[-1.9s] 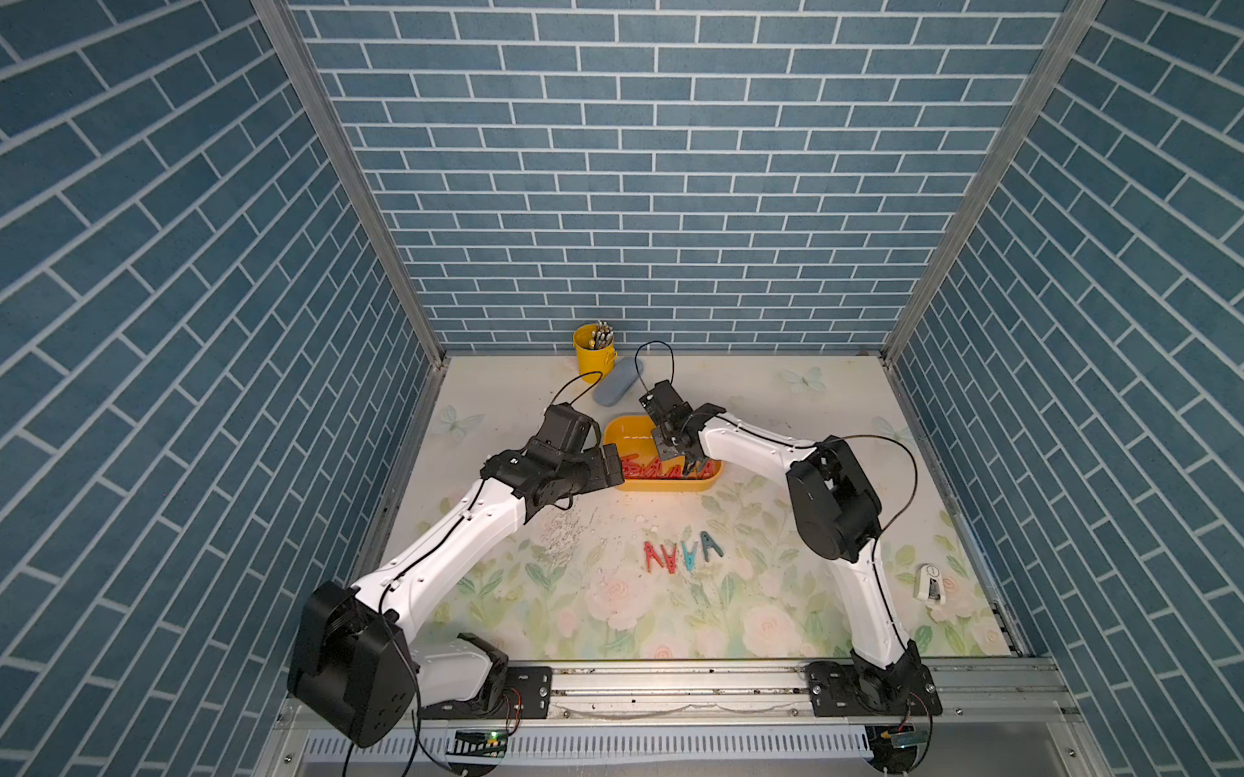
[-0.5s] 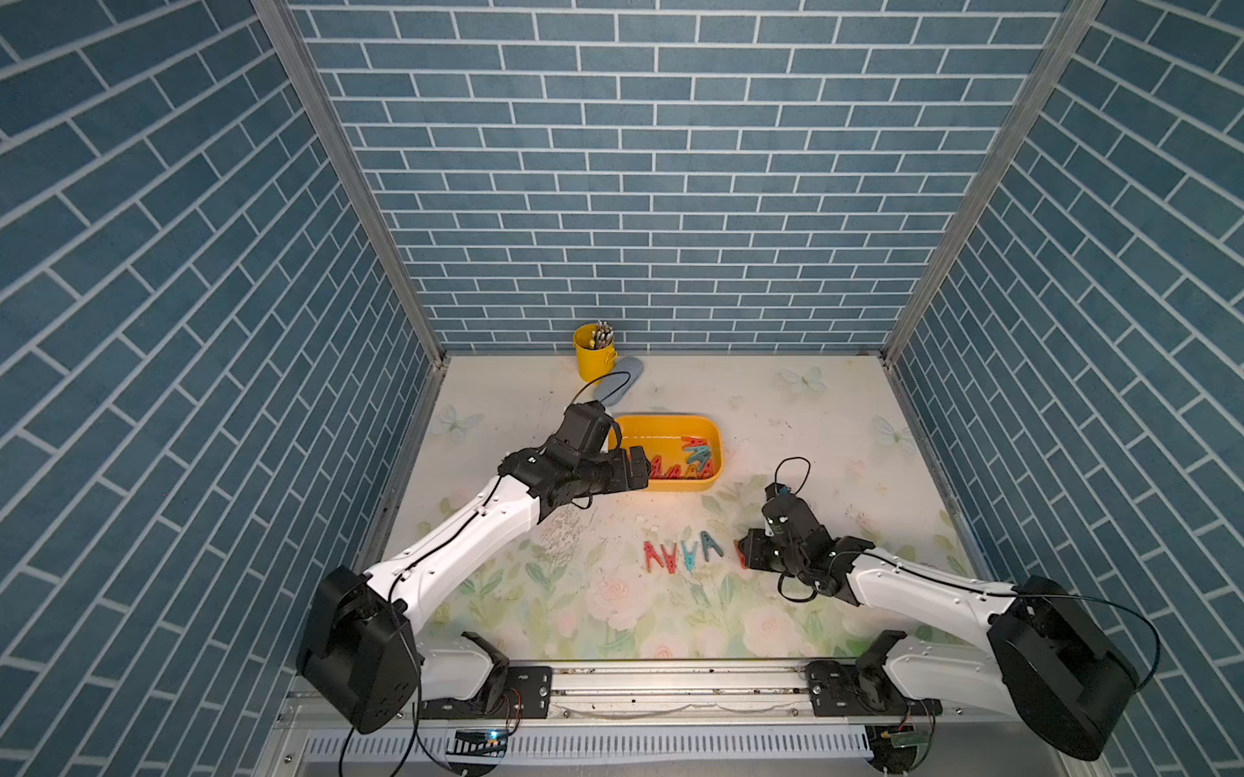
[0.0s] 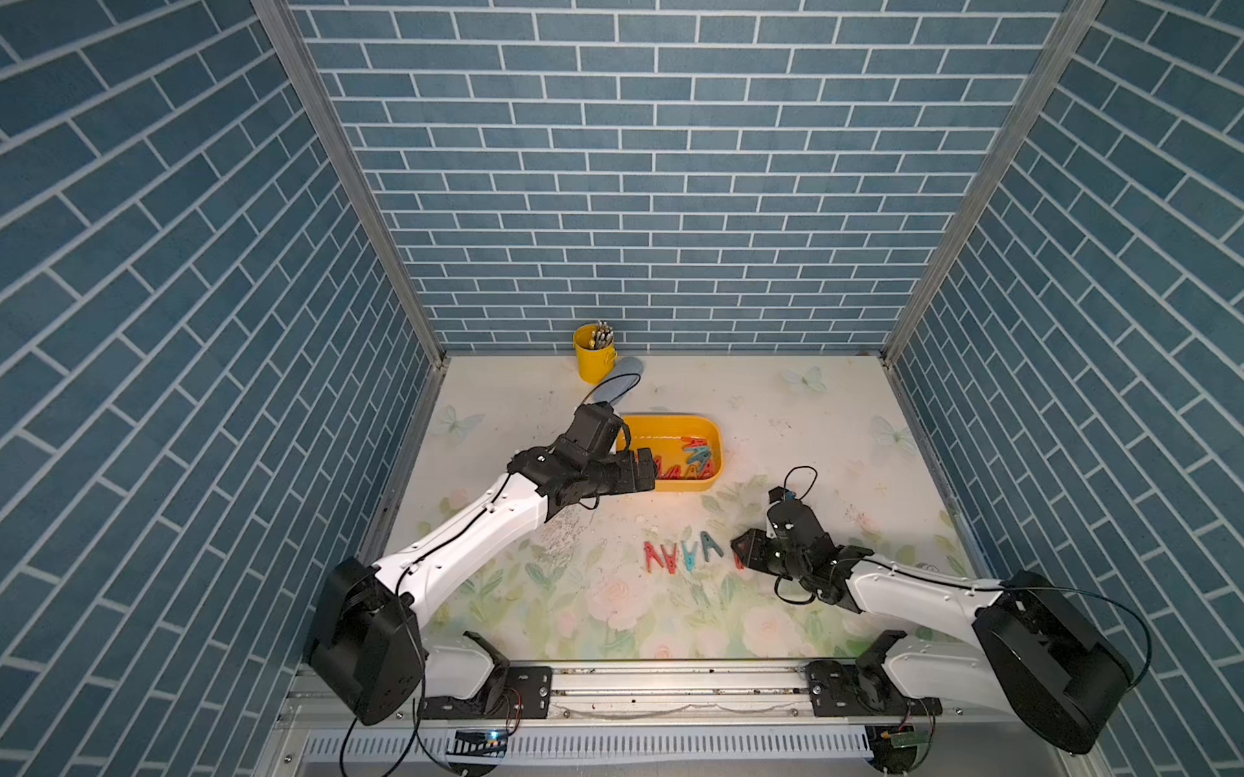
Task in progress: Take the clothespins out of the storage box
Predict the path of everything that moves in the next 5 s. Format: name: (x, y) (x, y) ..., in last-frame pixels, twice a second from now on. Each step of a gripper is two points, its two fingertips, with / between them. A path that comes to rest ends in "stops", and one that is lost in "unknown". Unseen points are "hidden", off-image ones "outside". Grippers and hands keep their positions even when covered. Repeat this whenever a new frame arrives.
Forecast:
robot's left gripper: (610, 476)/(657, 470) (621, 471)/(667, 467) (637, 446)/(682, 448) (650, 434)/(689, 442) (684, 441)/(700, 447) (687, 449)/(697, 452) (688, 448)/(699, 453) (689, 447)/(701, 452) (687, 455)/(698, 460) (690, 458)/(695, 460) (691, 443)/(695, 444)
robot's right gripper: (732, 544)/(744, 548) (724, 526)/(753, 534) (715, 486)/(757, 493) (724, 460)/(767, 469) stops

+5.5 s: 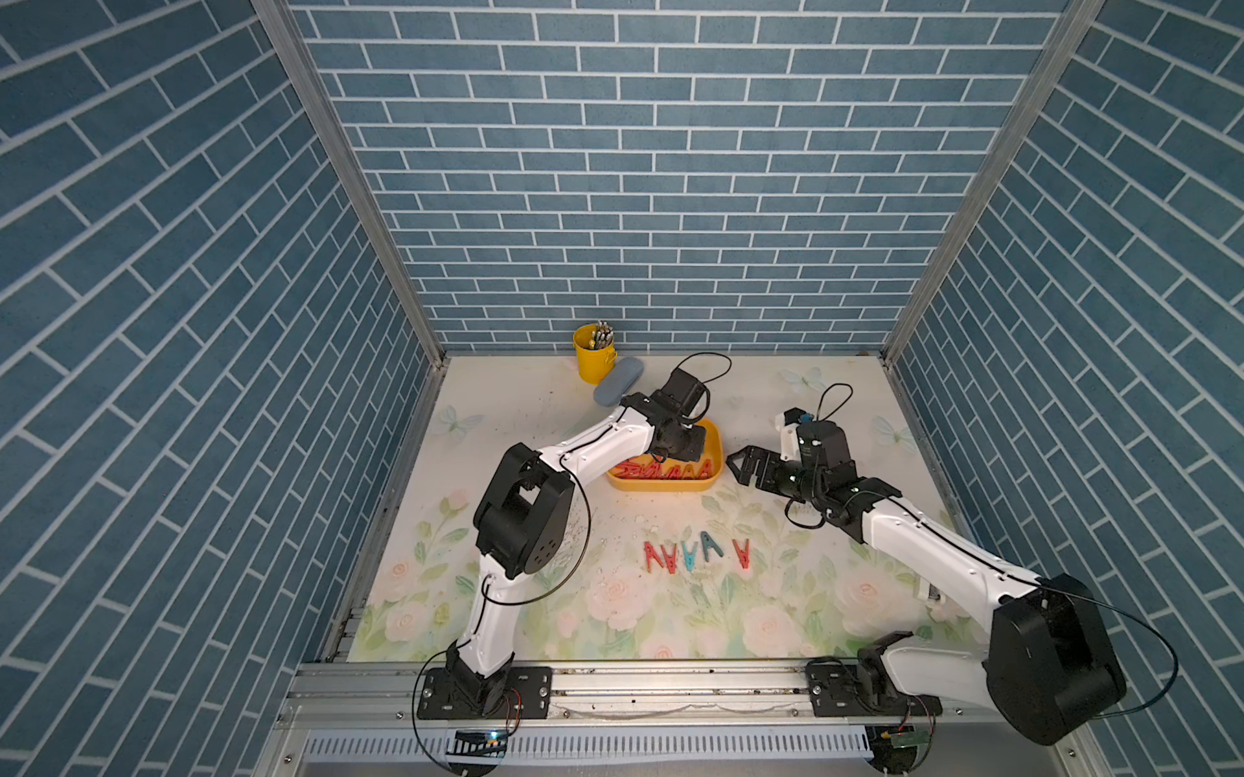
robot's left gripper: (688, 448)/(691, 449) (680, 449)/(684, 449) (687, 454)/(691, 455) (681, 454)/(699, 458) (680, 447)/(697, 451) (683, 442)/(694, 445) (679, 453)/(689, 456) (681, 453)/(684, 453) (670, 437)/(673, 438) (628, 502)/(631, 502) (633, 554)/(636, 554)
robot's right gripper: (728, 460)/(765, 470) (728, 462)/(764, 474) (727, 465)/(764, 477) (726, 468)/(763, 479) (726, 470)/(762, 481) (725, 470)/(762, 482) (725, 471)/(762, 483) (724, 470)/(761, 482) (715, 468)/(750, 478) (687, 482)/(722, 487) (679, 489)/(714, 491)

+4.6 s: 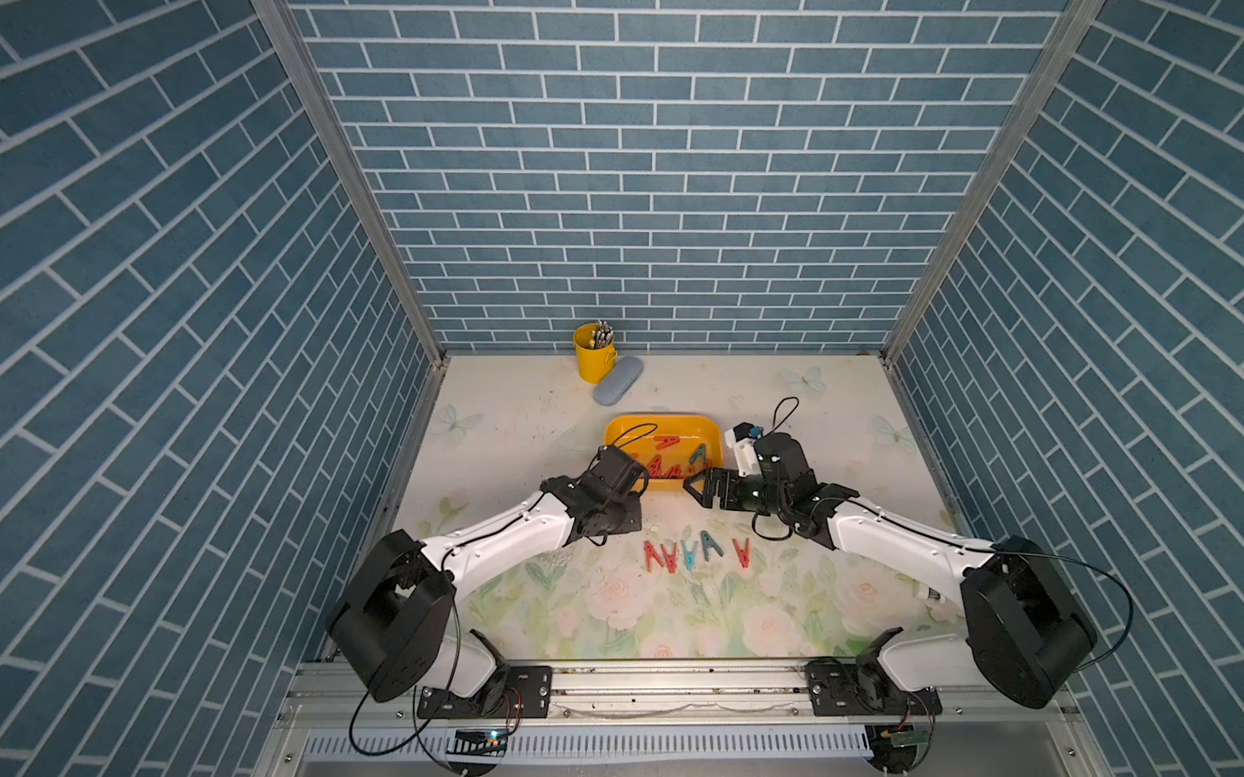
robot's left gripper: (625, 517)/(629, 517) (635, 560)/(639, 559) (624, 565)/(641, 564) (616, 511)/(664, 507) (601, 483)/(647, 475) stops
robot's right gripper: (684, 485)/(719, 488) (679, 489)/(714, 491) (680, 487)/(717, 489) (682, 453)/(708, 454) (690, 454)/(705, 454) (694, 460)/(707, 460) (697, 462)/(707, 462) (694, 451)/(707, 450) (697, 447)/(710, 447) (691, 452)/(702, 452) (689, 456)/(700, 456)

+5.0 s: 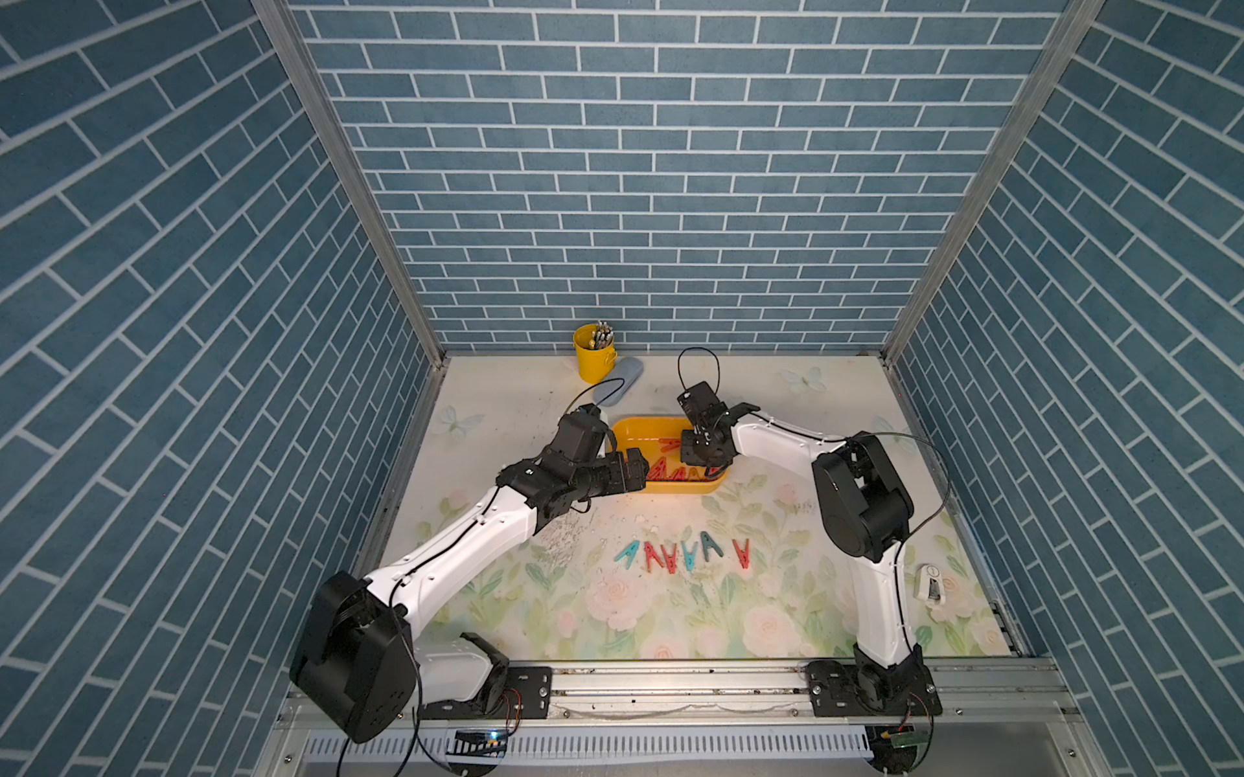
robot's left gripper: (603, 474)/(648, 466) (604, 473)/(649, 465) (606, 474)/(650, 467) (607, 471)/(651, 464) (606, 470)/(649, 463) (607, 470)/(651, 464) (612, 471)/(655, 464) (621, 462)/(664, 456) (626, 463)/(670, 457) (628, 464)/(672, 459) (640, 450)/(680, 447)
robot's right gripper: (689, 456)/(700, 456) (690, 455)/(702, 456) (696, 456)/(707, 457) (696, 462)/(708, 463) (704, 465)/(709, 465) (702, 456)/(705, 456) (716, 459)/(719, 460) (745, 521)/(748, 521) (758, 560)/(761, 561) (751, 564)/(764, 566) (734, 520)/(759, 524)

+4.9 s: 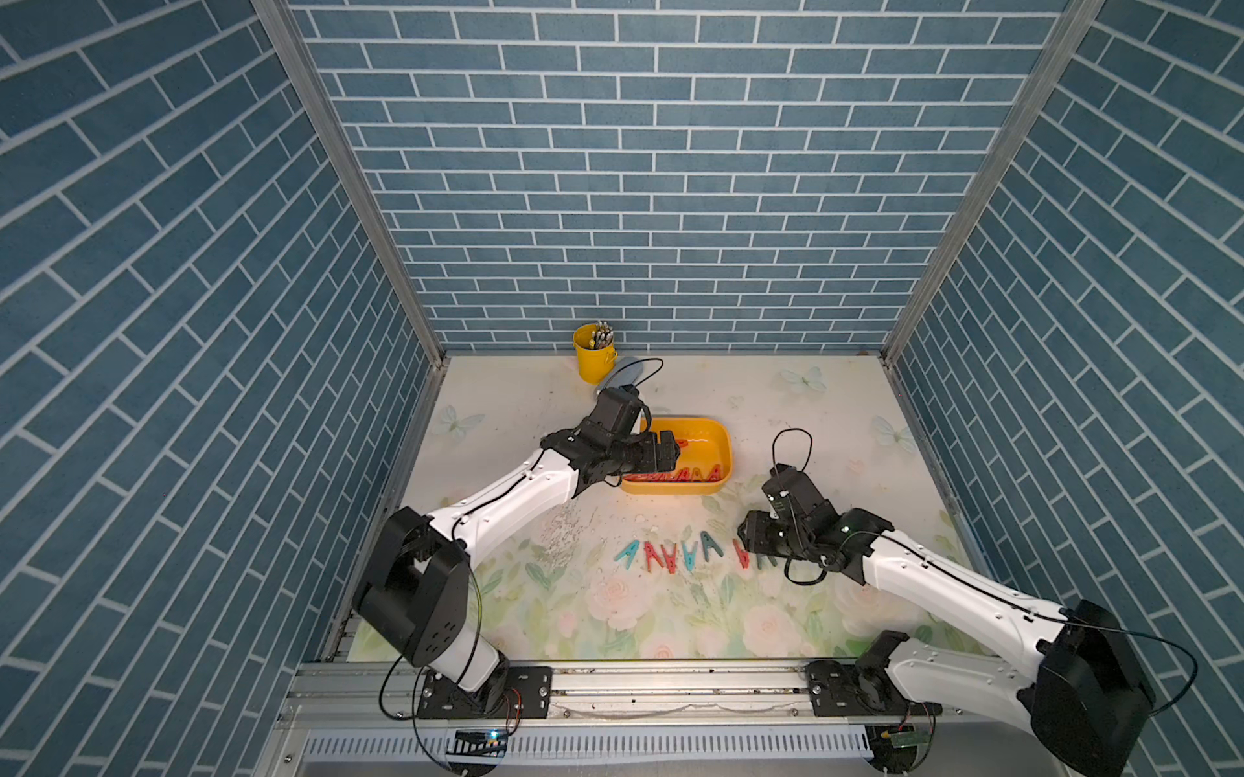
robot's left gripper: (636, 455)/(679, 451) (650, 434)/(679, 438) (656, 442)/(678, 449) (659, 445)/(680, 453) (665, 449)/(686, 458) (660, 448)/(686, 458) (671, 454)/(674, 455) (668, 445)/(671, 446) (624, 471)/(627, 471) (585, 538)/(587, 538) (600, 568)/(603, 567)
robot's right gripper: (738, 532)/(762, 536) (710, 484)/(755, 487) (717, 456)/(762, 463) (718, 453)/(762, 461) (717, 451)/(760, 459) (718, 458)/(760, 466) (718, 457)/(760, 465) (712, 458)/(753, 465) (681, 467)/(718, 470) (654, 473)/(690, 472) (653, 472)/(689, 471)

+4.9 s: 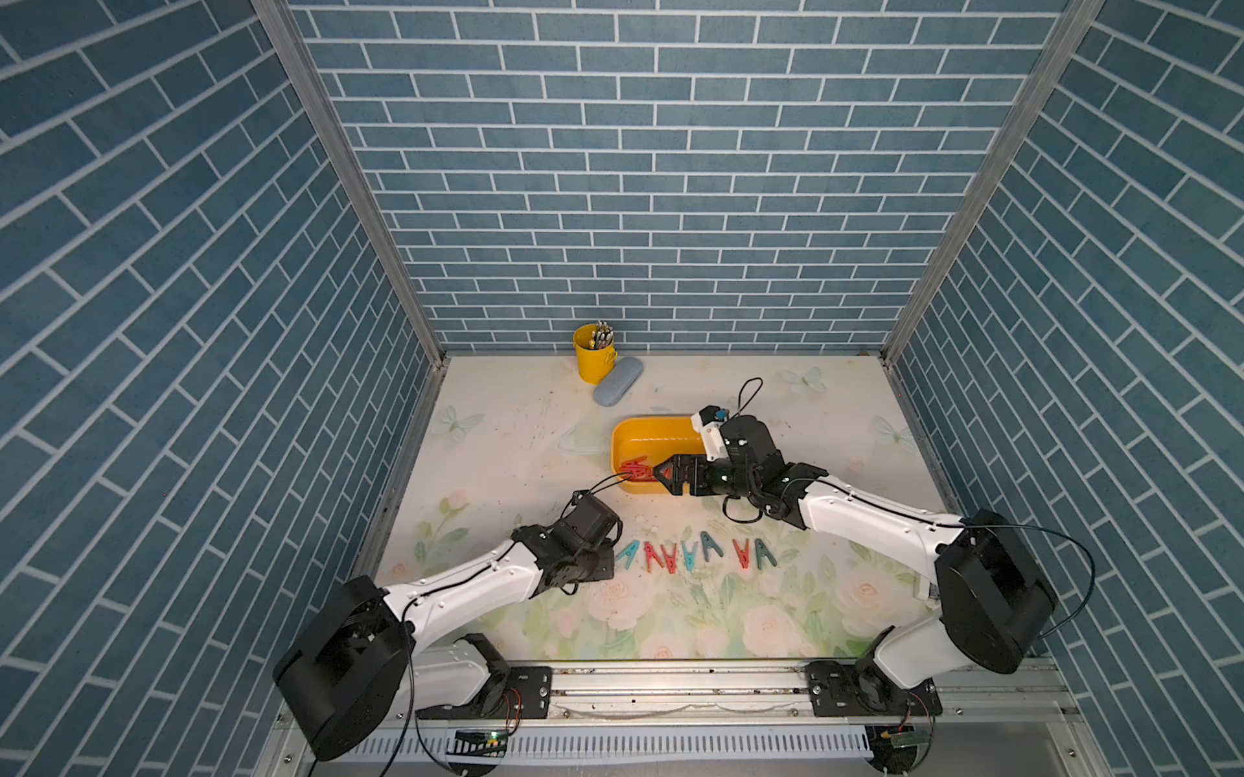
robot's left gripper: (599, 562)/(601, 562) (597, 569)/(614, 568) (591, 520)/(640, 515) (599, 462)/(631, 458) (605, 454)/(628, 453) (598, 455)/(640, 453) (620, 452)/(623, 452) (621, 459)/(625, 459) (622, 479)/(625, 477) (616, 474)/(619, 472) (612, 457)/(615, 457)
robot's right gripper: (653, 472)/(689, 471) (654, 472)/(691, 471) (662, 463)/(702, 462) (672, 454)/(713, 454) (675, 451)/(716, 451) (676, 451)/(717, 451) (676, 455)/(717, 454) (682, 456)/(723, 455) (691, 449)/(732, 448) (691, 450)/(732, 450) (684, 455)/(724, 455)

